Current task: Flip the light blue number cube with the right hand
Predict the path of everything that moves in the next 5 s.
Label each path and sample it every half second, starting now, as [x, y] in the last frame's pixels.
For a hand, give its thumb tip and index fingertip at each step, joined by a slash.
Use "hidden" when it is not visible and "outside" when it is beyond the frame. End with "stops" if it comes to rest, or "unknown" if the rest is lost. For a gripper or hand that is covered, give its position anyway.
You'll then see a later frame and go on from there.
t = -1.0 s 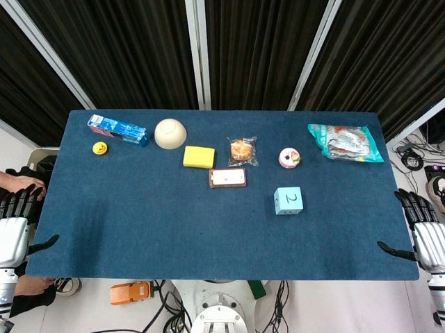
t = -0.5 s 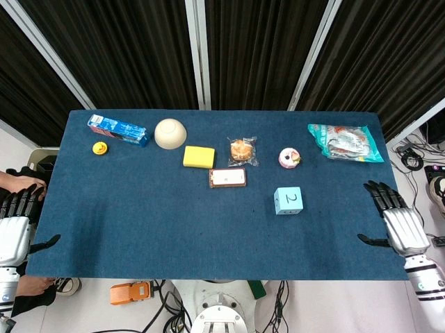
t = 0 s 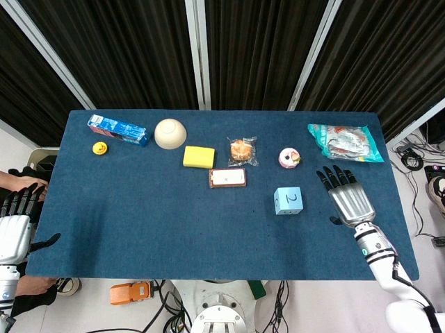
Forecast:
light blue number cube: [289, 200] [289, 200] [286, 201] [273, 196] [281, 195] [286, 198] [286, 198] [286, 198] [284, 197] [275, 194] [277, 193]
left robot hand: [60, 234]/[44, 186] [57, 237]/[40, 189] [54, 239]/[36, 191] [55, 239]/[37, 192] [59, 239]/[41, 191] [57, 237]/[38, 190] [56, 238]/[38, 190] [52, 239]/[33, 192] [49, 241]/[29, 194] [50, 240]/[31, 193] [57, 238]/[40, 191]
right robot hand: [330, 219]/[317, 171] [287, 213]/[273, 180] [285, 216]/[273, 184] [272, 208]/[270, 179] [282, 205]/[282, 179] [293, 218]/[293, 174] [311, 214]/[297, 171] [297, 218]/[280, 182] [286, 212]/[274, 181] [276, 206]/[272, 177] [277, 205]/[279, 177]

